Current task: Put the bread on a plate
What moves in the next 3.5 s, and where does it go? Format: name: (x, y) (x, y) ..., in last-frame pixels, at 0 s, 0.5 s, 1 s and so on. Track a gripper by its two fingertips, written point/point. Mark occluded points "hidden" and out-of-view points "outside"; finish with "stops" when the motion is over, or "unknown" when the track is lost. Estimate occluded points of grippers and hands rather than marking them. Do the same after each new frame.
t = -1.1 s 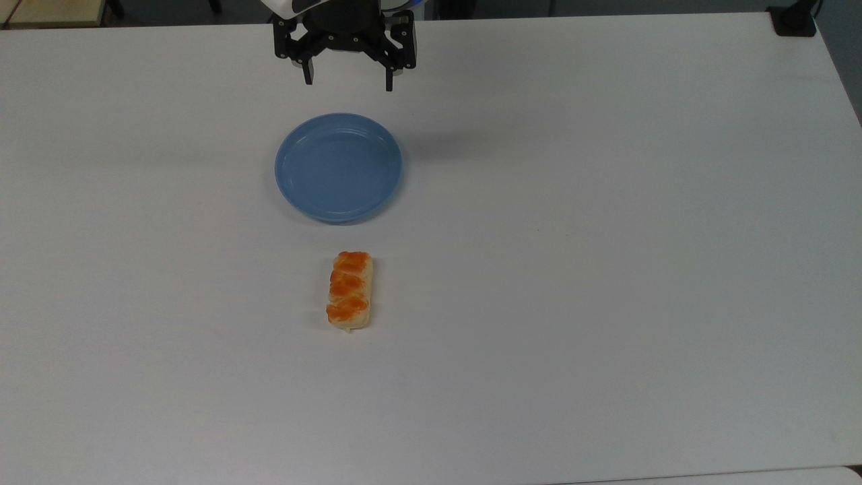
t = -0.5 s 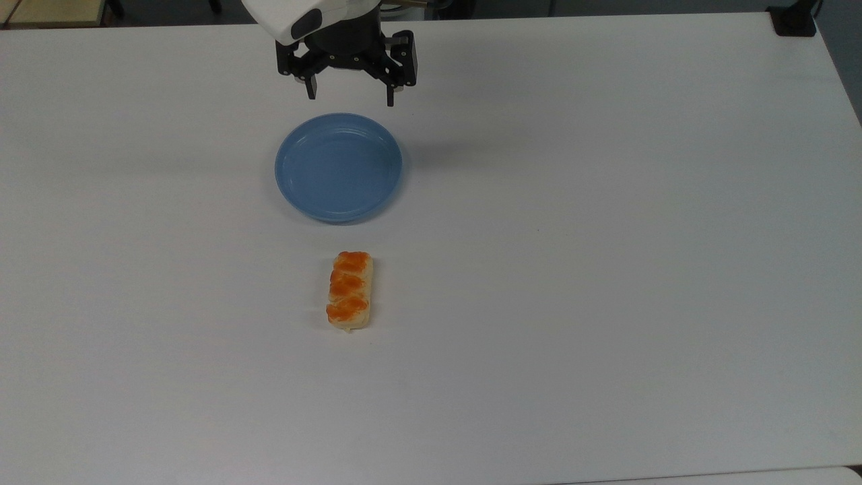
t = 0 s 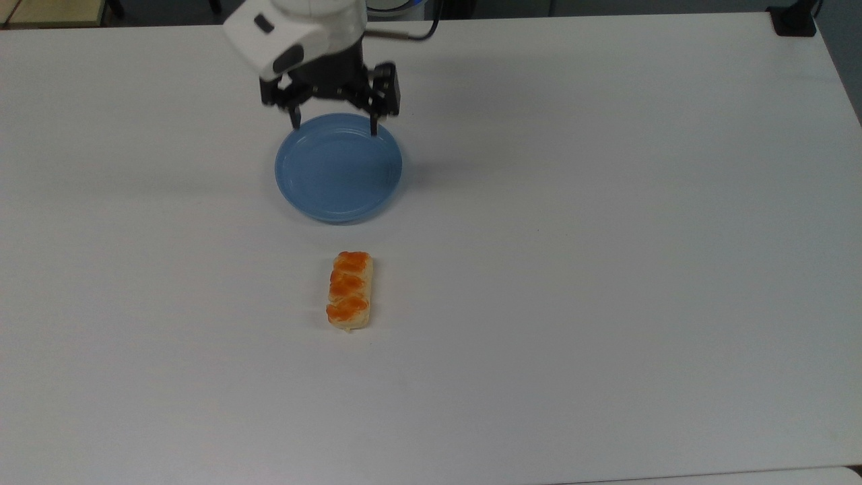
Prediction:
golden bread loaf: (350, 291) (350, 291) (351, 291) (359, 293) (336, 238) (338, 177) (345, 164) (346, 163)
gripper: (301, 122)/(371, 128) (281, 235)/(347, 243) (305, 285)/(367, 292) (341, 301)/(380, 305) (320, 244)/(337, 244) (330, 179)/(351, 179) (323, 168)/(366, 166) (313, 155)/(374, 153)

